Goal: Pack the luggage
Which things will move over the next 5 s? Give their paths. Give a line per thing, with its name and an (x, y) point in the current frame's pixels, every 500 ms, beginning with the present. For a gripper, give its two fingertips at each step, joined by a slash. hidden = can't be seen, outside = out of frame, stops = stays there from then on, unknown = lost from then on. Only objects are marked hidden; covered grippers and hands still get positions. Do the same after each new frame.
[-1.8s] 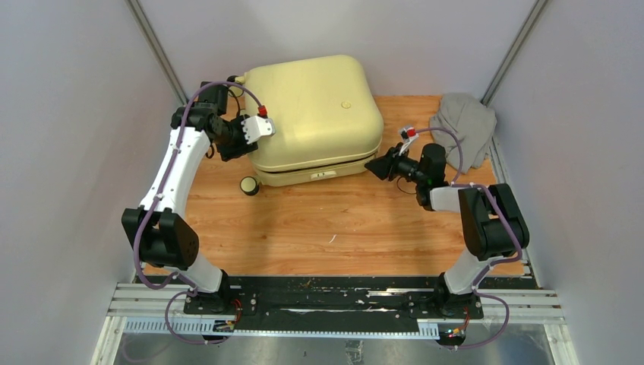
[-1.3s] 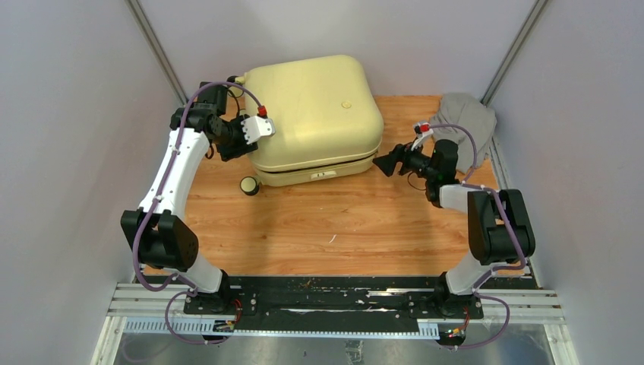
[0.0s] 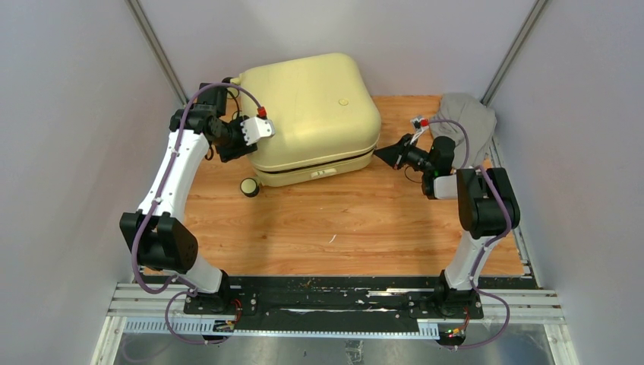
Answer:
robot's right gripper: (375, 151)/(375, 151) (370, 154)/(376, 150) (372, 151)/(372, 151) (367, 151)/(370, 150) (368, 149)/(368, 149) (364, 151)/(364, 151) (355, 162)/(355, 162) (357, 177)/(363, 174) (364, 152)/(374, 147) (362, 155)/(370, 150) (365, 153)/(367, 151)

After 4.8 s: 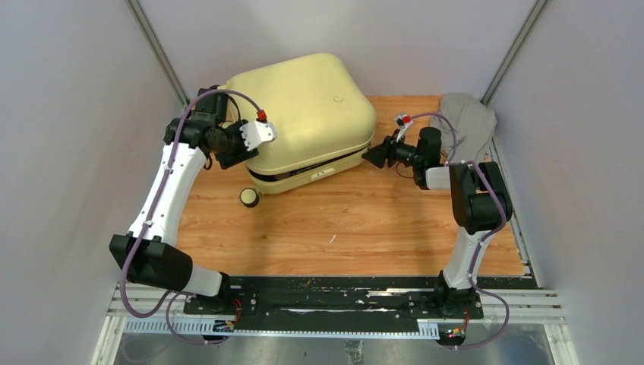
robot's left gripper: (235, 148)/(240, 161) (236, 148)/(241, 162) (236, 148)/(241, 162) (234, 158)/(238, 171) (232, 162)/(237, 175) (240, 162)/(245, 175) stops
robot's right gripper: (363, 154)/(369, 150) (366, 152)/(366, 152) (366, 153)/(366, 153) (360, 161)/(360, 161) (343, 179)/(345, 178) (365, 171)/(378, 167) (357, 156)/(366, 152) (361, 156)/(361, 156) (358, 159)/(358, 159) (366, 160)/(381, 156) (361, 158)/(372, 154)

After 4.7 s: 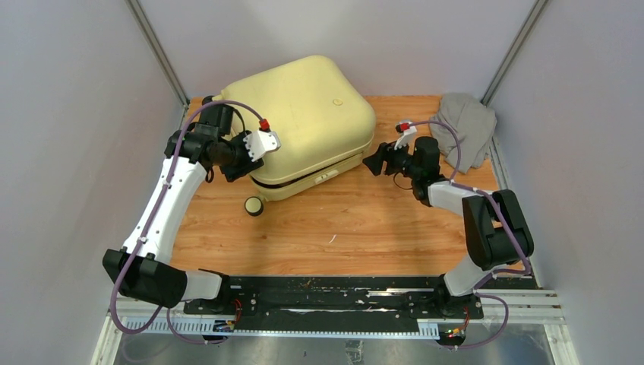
robot's right gripper: (364, 160)/(378, 154) (361, 154)/(366, 153) (360, 154)/(362, 153) (359, 154)/(359, 154) (335, 176)/(335, 176) (354, 165)/(365, 159) (359, 158)/(371, 152) (359, 149)/(367, 146) (361, 146)/(361, 146) (358, 148)/(358, 148) (337, 163)/(337, 163)

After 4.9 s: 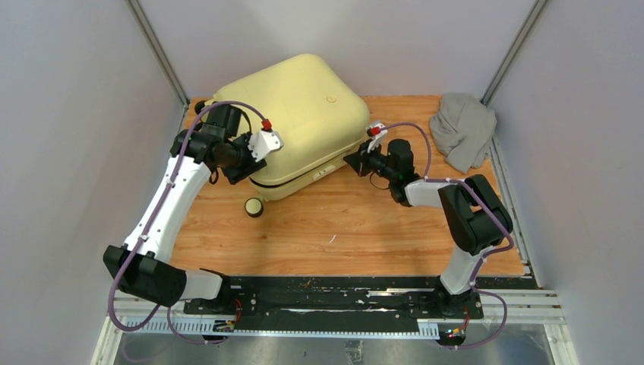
robot's right gripper: (343, 158)/(343, 158) (313, 187)/(314, 185) (359, 151)/(370, 145) (352, 151)/(359, 148) (350, 151)/(355, 148) (345, 153)/(350, 150) (344, 151)/(347, 150) (347, 151)/(347, 151) (345, 154)/(345, 154) (344, 154)/(344, 154) (333, 163)/(333, 163)

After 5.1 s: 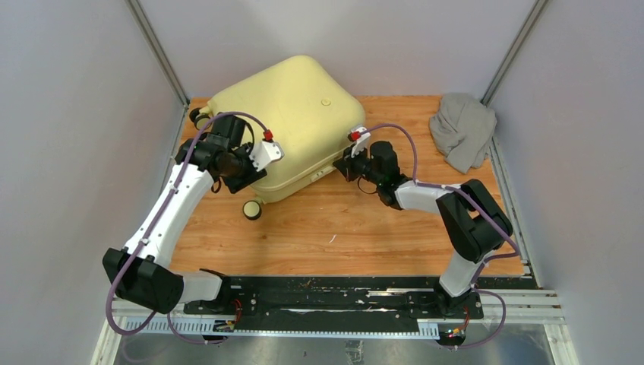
robot's left gripper: (240, 174)/(246, 187) (246, 176)/(252, 188) (254, 170)/(260, 183) (254, 170)/(260, 182) (254, 170)/(260, 182) (253, 168)/(260, 181) (253, 169)/(260, 182) (253, 170)/(259, 183) (247, 171)/(254, 184) (248, 168)/(254, 182) (255, 174)/(261, 188)
robot's right gripper: (332, 163)/(332, 163) (303, 184)/(303, 184) (332, 168)/(340, 161) (343, 167)/(351, 162) (341, 158)/(345, 156) (344, 156)/(344, 156) (349, 160)/(349, 160) (348, 161)/(348, 161) (337, 169)/(337, 169) (314, 184)/(314, 184) (296, 201)/(296, 201)

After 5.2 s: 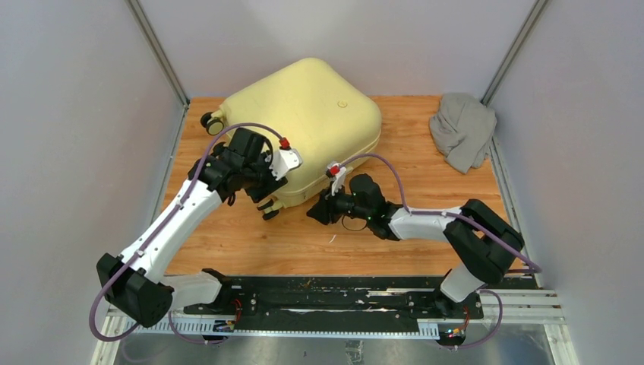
pale yellow suitcase: (299, 133) (300, 133) (300, 133) (300, 133) (295, 129) (290, 132) (288, 137) (289, 138) (287, 139) (284, 140) (282, 140)
robot's left gripper: (264, 180)/(271, 194) (219, 119)/(242, 142) (200, 107)/(225, 121) (205, 120)/(225, 134) (214, 133)/(223, 140) (202, 159)/(213, 166) (202, 162)/(214, 169) (202, 166)/(214, 172) (200, 170)/(217, 180) (245, 155)/(249, 191) (294, 182)/(271, 202)
robot's right gripper: (307, 211)/(313, 206) (339, 193)/(350, 193) (332, 190)/(342, 191) (329, 184)/(337, 186) (340, 166)/(346, 168) (349, 159)/(361, 159) (345, 182)/(353, 176) (333, 189)/(339, 178) (329, 192)/(335, 181) (334, 196)/(344, 185) (333, 201)/(340, 191)

